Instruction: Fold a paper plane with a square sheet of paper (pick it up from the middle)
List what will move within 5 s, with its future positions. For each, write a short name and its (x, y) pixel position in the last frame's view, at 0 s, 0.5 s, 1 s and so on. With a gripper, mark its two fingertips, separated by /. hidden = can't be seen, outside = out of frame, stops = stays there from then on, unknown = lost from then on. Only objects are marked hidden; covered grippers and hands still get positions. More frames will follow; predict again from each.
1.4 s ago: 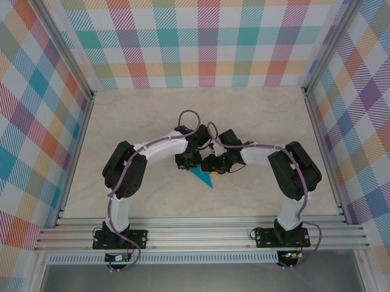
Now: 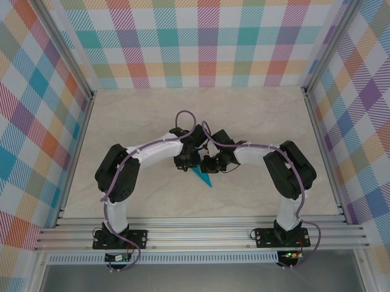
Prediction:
blue paper plane: (200, 166) (207, 149) (207, 143) stops
robot's left gripper: (187, 166)/(190, 166) (174, 154)/(179, 152) (158, 162)/(164, 159) (158, 163)/(163, 159) (158, 162)/(164, 159) (159, 162)/(165, 159) (160, 162)/(165, 159) (157, 161)/(164, 157) (121, 151)/(144, 143) (111, 151)/(133, 146) (121, 149)/(142, 146)
robot's right gripper: (201, 172)/(201, 172) (212, 153)/(212, 153) (209, 148)/(210, 148) (209, 151)/(211, 151) (206, 150)/(212, 150) (206, 150)/(212, 150) (206, 149)/(212, 150) (204, 139)/(216, 140) (265, 129)/(285, 134) (267, 142)/(286, 145) (259, 144)/(276, 145)

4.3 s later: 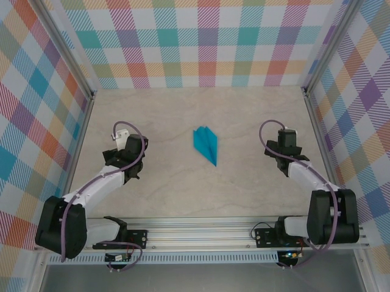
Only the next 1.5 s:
robot's left gripper: (109, 152)/(131, 145) (118, 146)/(139, 143) (120, 148)/(141, 146) (121, 147)/(141, 145)
robot's right gripper: (272, 146)/(290, 150) (263, 140)/(280, 142) (257, 141)/(277, 142) (257, 141)/(277, 141)

